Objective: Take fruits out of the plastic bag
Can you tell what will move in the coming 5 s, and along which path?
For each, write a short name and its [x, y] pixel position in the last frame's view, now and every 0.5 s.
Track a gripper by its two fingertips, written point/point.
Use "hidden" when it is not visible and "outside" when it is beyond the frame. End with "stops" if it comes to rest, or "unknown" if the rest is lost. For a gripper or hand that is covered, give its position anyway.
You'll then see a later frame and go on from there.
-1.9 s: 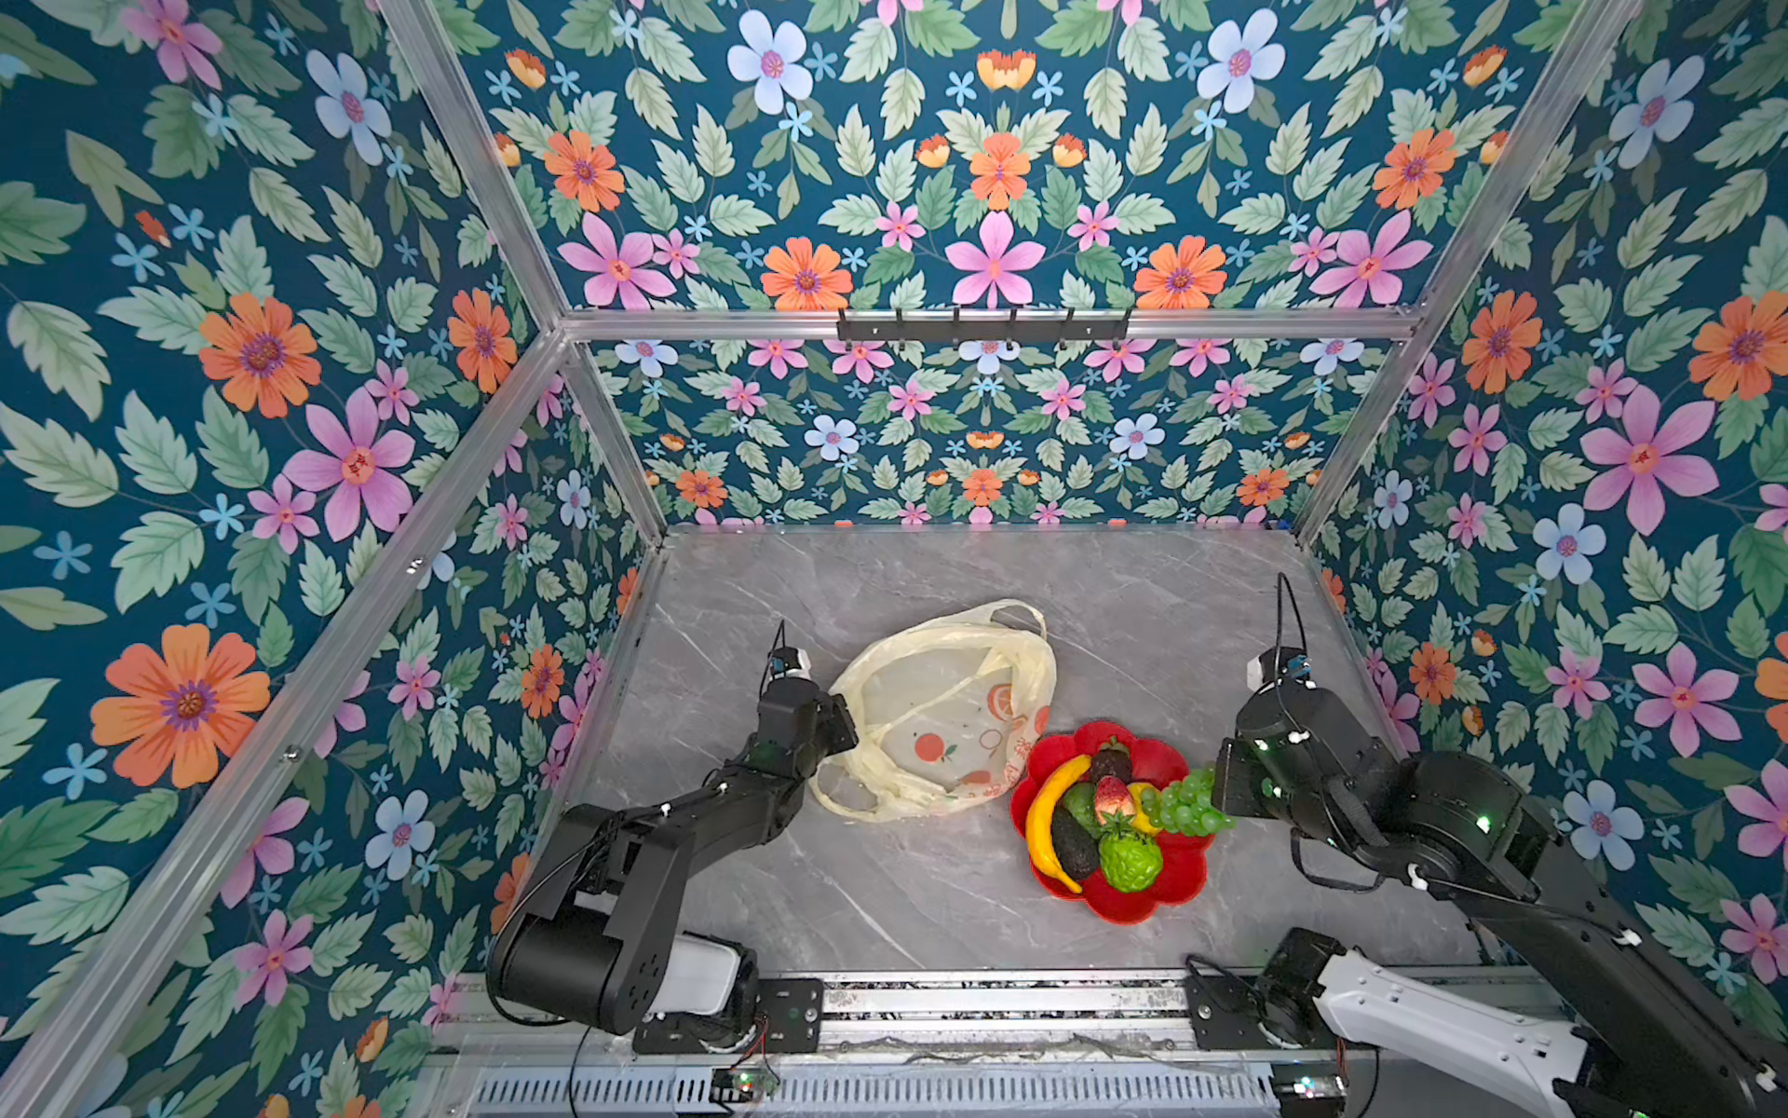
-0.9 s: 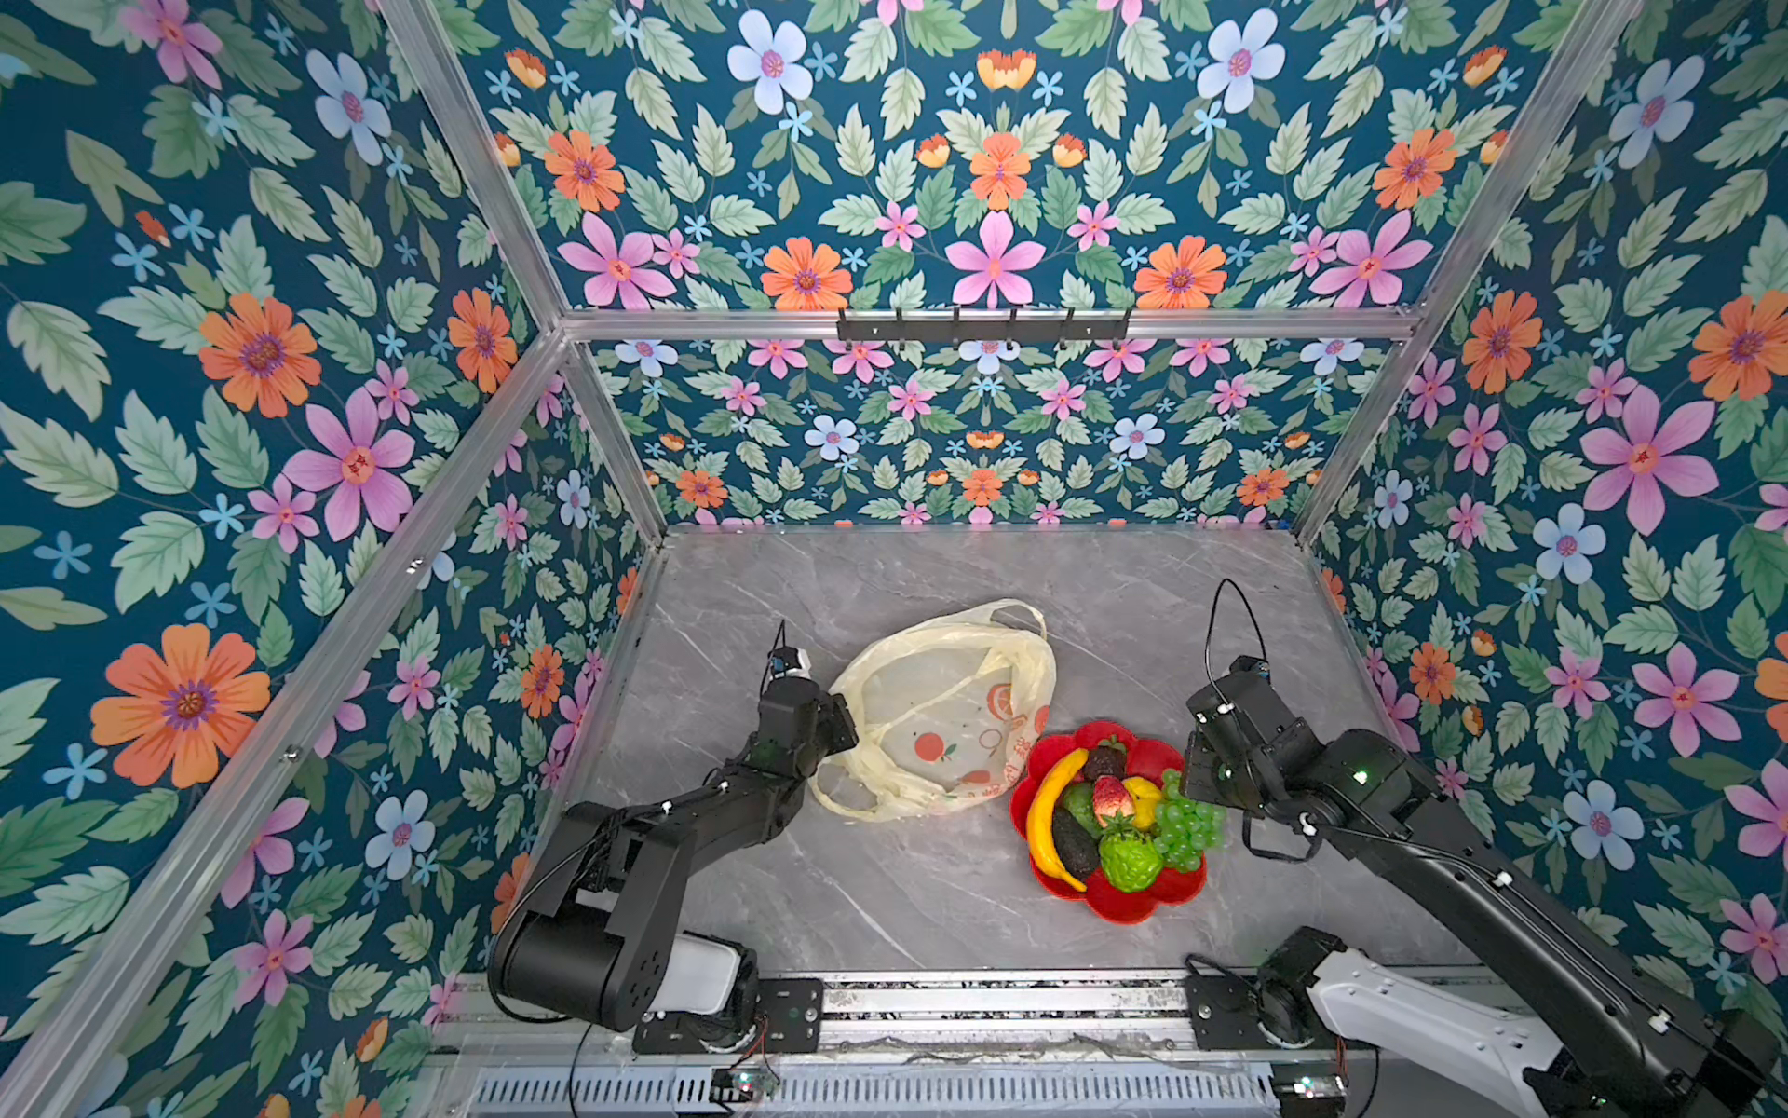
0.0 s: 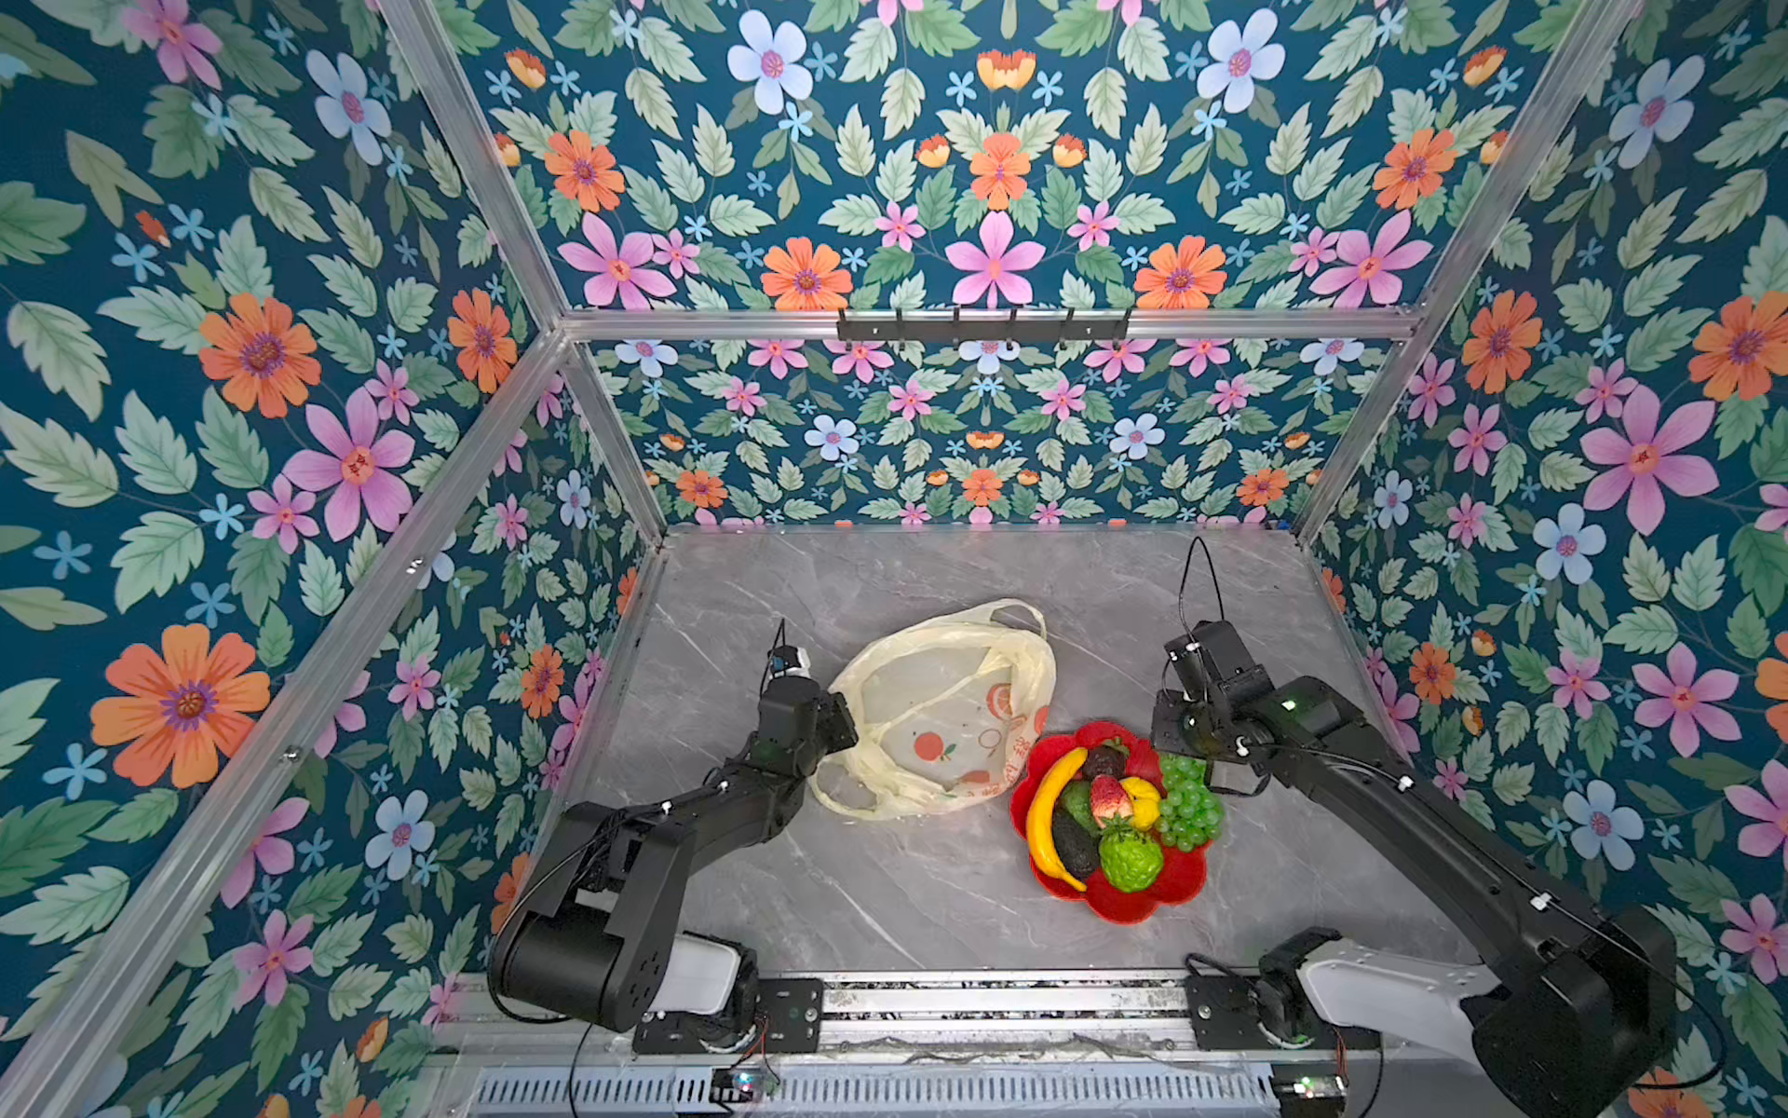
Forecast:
pale yellow plastic bag: [939, 713] [939, 713] [939, 713] [939, 713] [939, 710] [957, 681] [984, 619] [1017, 593] stops
robot's left gripper: [837, 703]/[837, 703] [836, 702]/[836, 702] [836, 702]/[836, 702] [836, 702]/[836, 702] [837, 699]/[837, 699] [857, 658]/[857, 658] [898, 574]/[898, 574] [943, 544]/[943, 544] [921, 526]/[961, 526] [932, 654]/[974, 666] [989, 756]/[1022, 775]
robot's right gripper: [1169, 727]/[1172, 728] [1145, 731]/[1147, 731] [1127, 735]/[1129, 736] [1120, 731]/[1122, 732] [1110, 721]/[1139, 729] [1153, 707]/[1198, 718] [1173, 753]/[1218, 771] [1160, 766]/[1203, 786] [1157, 766]/[1200, 786] [1168, 749]/[1225, 767] [1172, 749]/[1237, 769]

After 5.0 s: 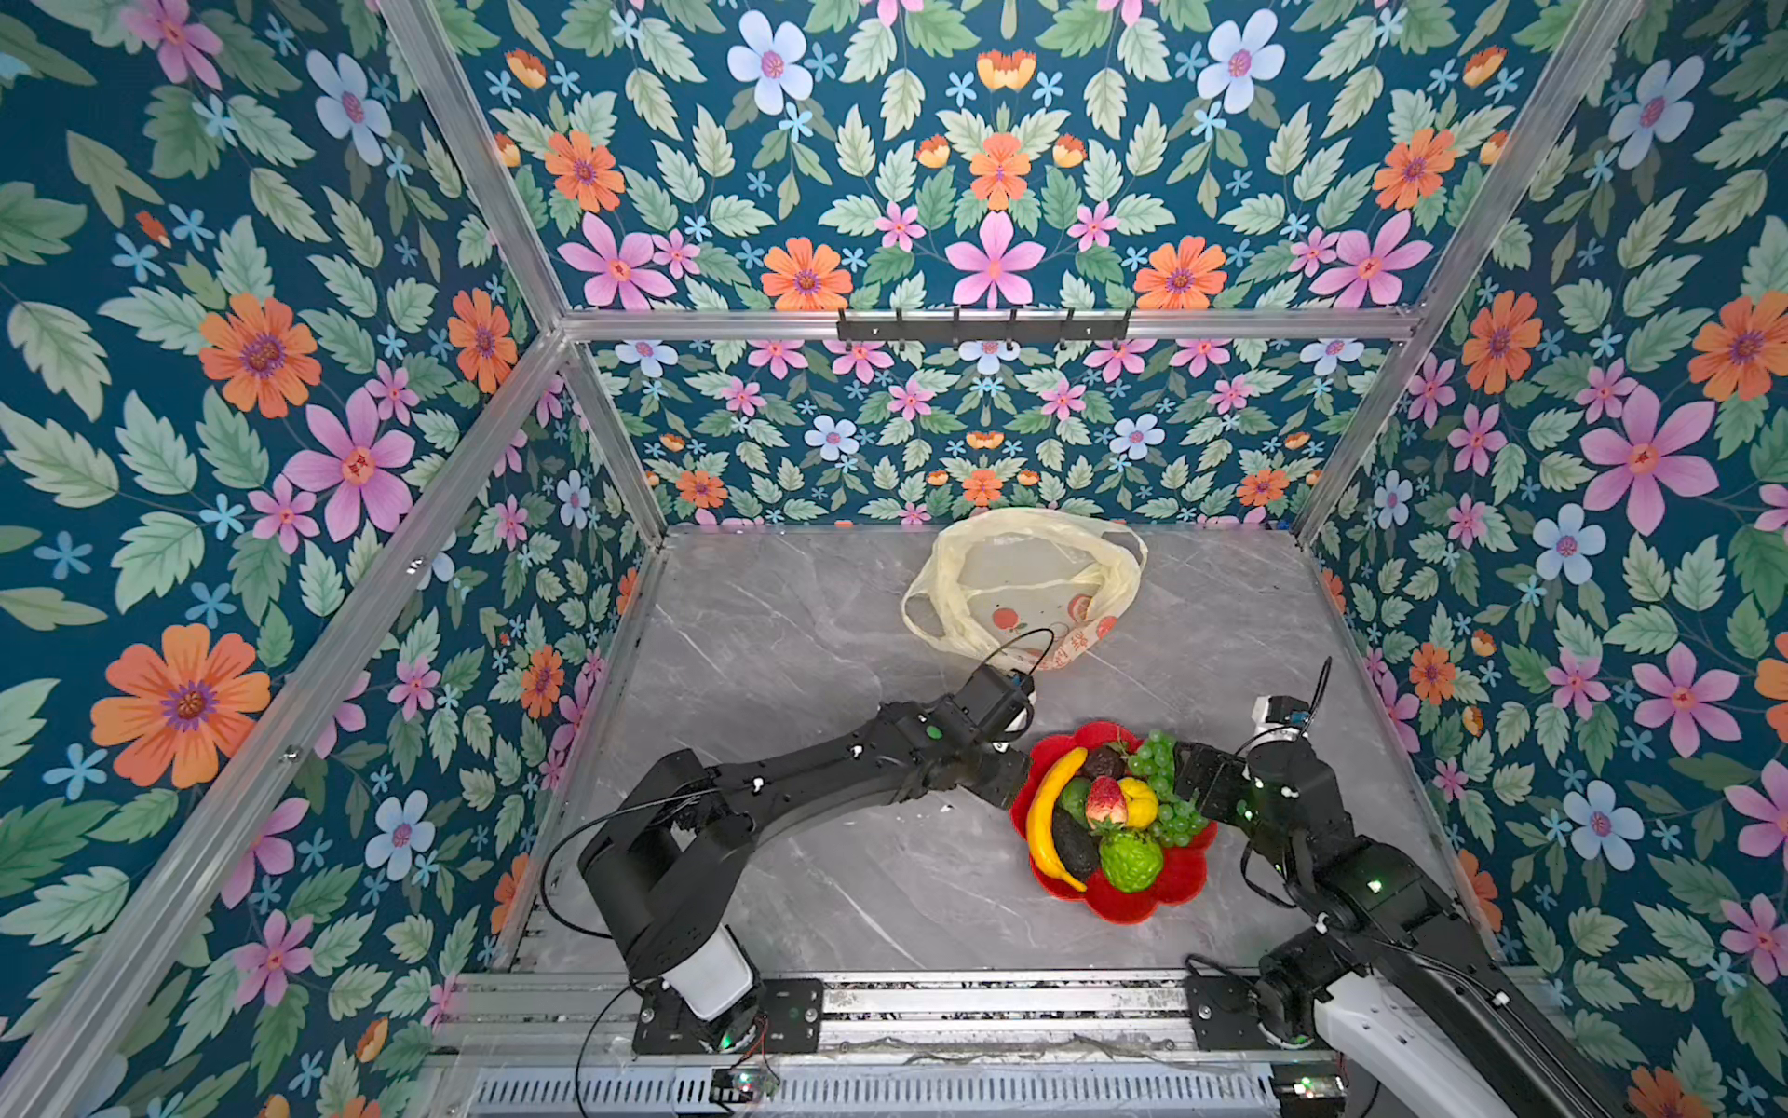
green grape bunch: [1168, 785] [1168, 787] [1170, 794] [1156, 780] [1106, 740] [1038, 691] [1021, 682] stops
red flower-shaped bowl: [1109, 822] [1110, 822] [1111, 824] [1101, 811] [1060, 776] [999, 732] [982, 724] stops
yellow banana: [1045, 816] [1044, 816] [1043, 816] [1033, 803] [996, 772] [940, 737] [926, 730] stops
bumpy green fruit: [1129, 858] [1128, 859] [1124, 862] [1114, 849] [1076, 810] [1018, 761] [1006, 750] stops
dark avocado: [1073, 841] [1072, 841] [1069, 841] [1058, 828] [1022, 797] [968, 760] [956, 752] stops
red apple: [1106, 799] [1106, 800] [1104, 804] [1093, 792] [1050, 758] [988, 718] [973, 713] stops
yellow lemon: [1134, 802] [1134, 804] [1134, 808] [1122, 796] [1078, 758] [1013, 713] [996, 705] stops
dark purple fruit: [1104, 763] [1105, 764] [1108, 767] [1097, 755] [1051, 724] [982, 687] [962, 682] stops
robot's left gripper: [991, 761]/[1022, 779] [1003, 791]/[1025, 803] [1015, 797]/[1020, 800] [1013, 784]/[1014, 785] [973, 756]/[973, 757] [912, 732]/[912, 732] [885, 730]/[898, 730] [844, 706]/[883, 703] [700, 702]/[763, 678] [677, 700]/[744, 682] [690, 686]/[756, 672]
robot's right gripper: [1172, 749]/[1237, 769] [1172, 749]/[1237, 769] [1173, 749]/[1237, 770] [1174, 750]/[1237, 770] [1174, 752]/[1237, 773] [1173, 754]/[1236, 776] [1173, 756]/[1236, 778] [1174, 748]/[1239, 768] [1195, 714]/[1272, 734] [1196, 709]/[1270, 719] [1204, 688]/[1274, 699]

